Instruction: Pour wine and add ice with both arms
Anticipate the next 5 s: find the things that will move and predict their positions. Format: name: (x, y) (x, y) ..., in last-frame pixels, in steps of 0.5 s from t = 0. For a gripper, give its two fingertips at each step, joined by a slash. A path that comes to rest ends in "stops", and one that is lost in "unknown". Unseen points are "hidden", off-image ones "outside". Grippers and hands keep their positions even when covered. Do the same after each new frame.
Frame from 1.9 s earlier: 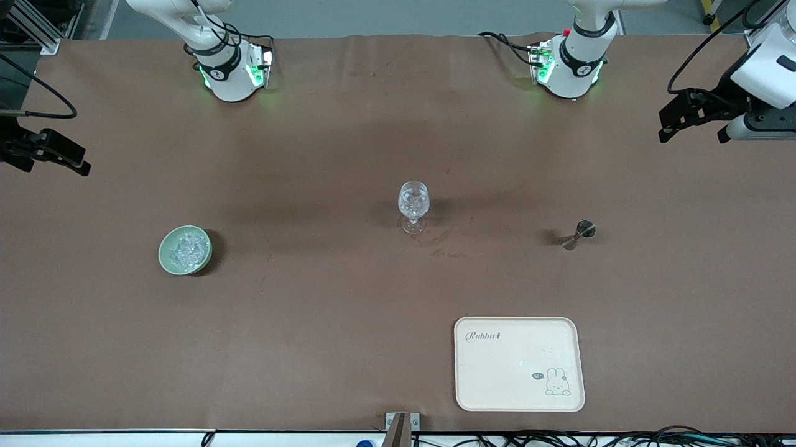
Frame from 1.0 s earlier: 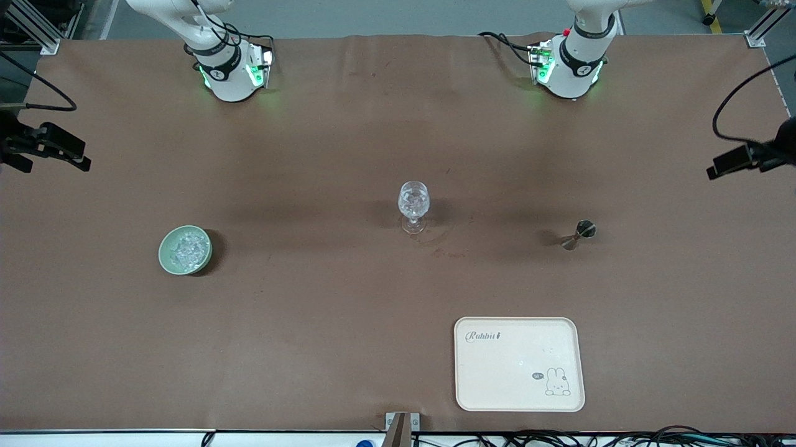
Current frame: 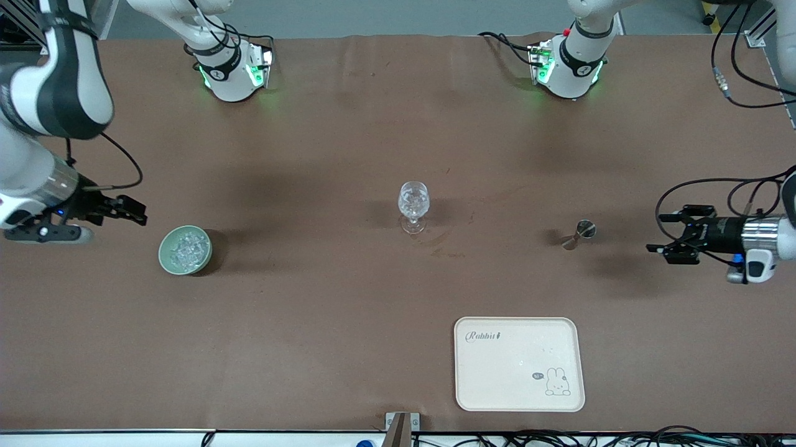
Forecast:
steel jigger: (580, 235) (580, 235) (580, 235) (580, 235) (580, 235) (578, 236) (576, 237) (558, 236) (521, 232) (482, 224) (451, 209)
clear ice cube: (190, 252) (190, 252) (190, 252) (190, 252) (190, 252) (190, 252) (187, 253) (164, 246) (118, 227) (83, 202) (73, 170)
robot's left gripper: (649, 247)/(660, 219) (611, 259)/(616, 229) (595, 259)/(600, 230) (581, 251)/(586, 228) (572, 249)/(577, 228) (568, 243)/(571, 234) (569, 242)/(571, 235) (556, 242)/(558, 235) (520, 241)/(523, 234) (472, 232)/(475, 224) (447, 216)/(451, 208)
robot's right gripper: (100, 220)/(141, 220) (136, 241)/(170, 241) (160, 246)/(190, 246) (165, 250)/(194, 249) (169, 251)/(196, 251) (172, 249)/(196, 249) (179, 252)/(189, 252) (157, 251)/(167, 251) (107, 231)/(120, 231) (67, 200)/(81, 200) (59, 165)/(73, 165)

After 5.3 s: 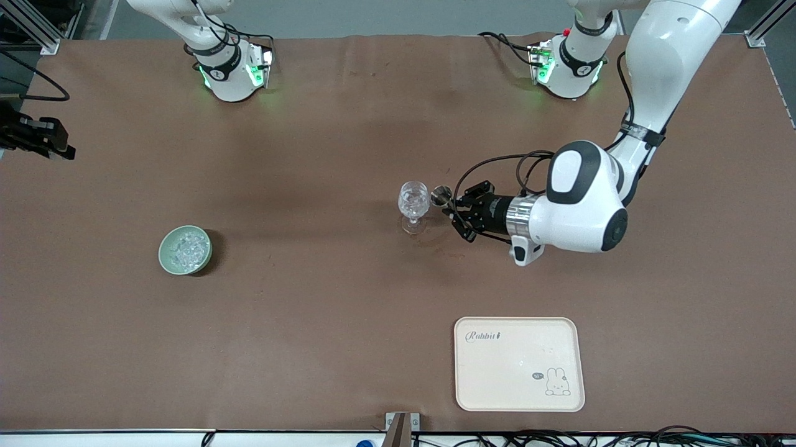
steel jigger: (442, 200) (434, 196) (430, 194) (427, 194) (425, 195) (425, 194) (424, 194) (434, 201) (484, 259) (531, 315) (543, 340)
robot's left gripper: (444, 211)/(447, 203) (440, 207)/(443, 199) (433, 203)/(436, 196) (434, 204)/(436, 196) (439, 209)/(441, 201) (436, 205)/(438, 197) (436, 204)/(438, 197) (438, 210)/(441, 202) (473, 263)/(474, 254) (523, 324)/(521, 314) (537, 351)/(533, 342)
robot's right gripper: (58, 155)/(73, 154) (60, 156)/(75, 156) (60, 157)/(75, 156) (61, 157)/(76, 157) (61, 157)/(76, 157) (61, 157)/(76, 157) (61, 157)/(76, 157) (61, 157)/(76, 157) (83, 157)/(97, 157) (192, 163)/(206, 165) (314, 186)/(326, 188)

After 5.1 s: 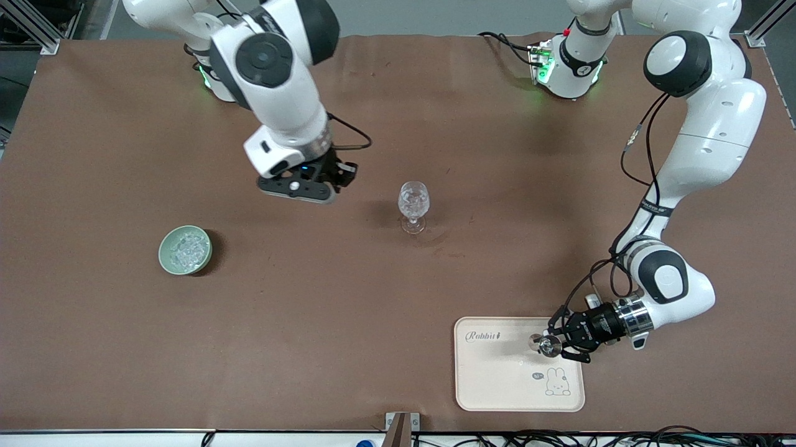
robot's left gripper: (539, 352)/(535, 344) (548, 356)/(544, 348) (547, 355)/(543, 347) (558, 363)/(543, 335) (583, 349)/(573, 312) (613, 323)/(615, 286) (626, 294)/(646, 264) (667, 262)/(706, 245) (679, 219)/(735, 212) (673, 169)/(727, 165) (667, 145)/(721, 141)
robot's right gripper: (326, 186)/(338, 188) (383, 188)/(394, 190) (405, 181)/(416, 183) (409, 186)/(420, 188) (406, 185)/(426, 188) (396, 189)/(426, 194) (309, 203)/(349, 217) (202, 201)/(246, 213) (113, 181)/(161, 188) (42, 153)/(96, 162) outside/(35, 134)

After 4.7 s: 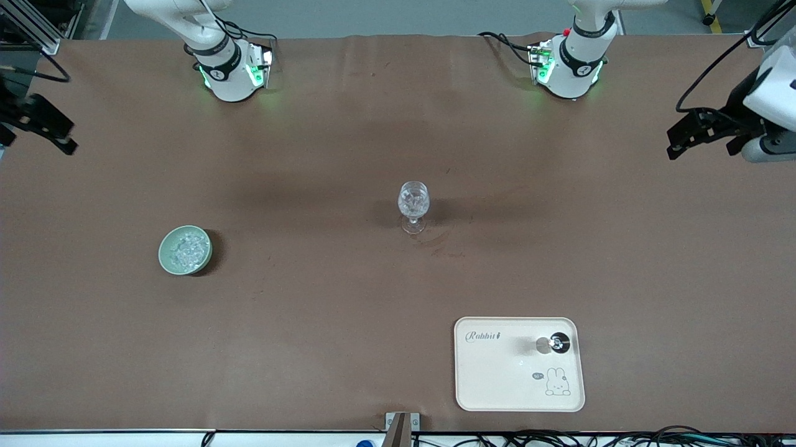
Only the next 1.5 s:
robot's left gripper: (670, 156)/(724, 152) (667, 144)/(721, 141) (658, 143)/(712, 141) (653, 142)/(708, 140)
robot's right gripper: (13, 142)/(70, 150) outside/(47, 130) outside/(56, 131) (5, 128)/(60, 133)

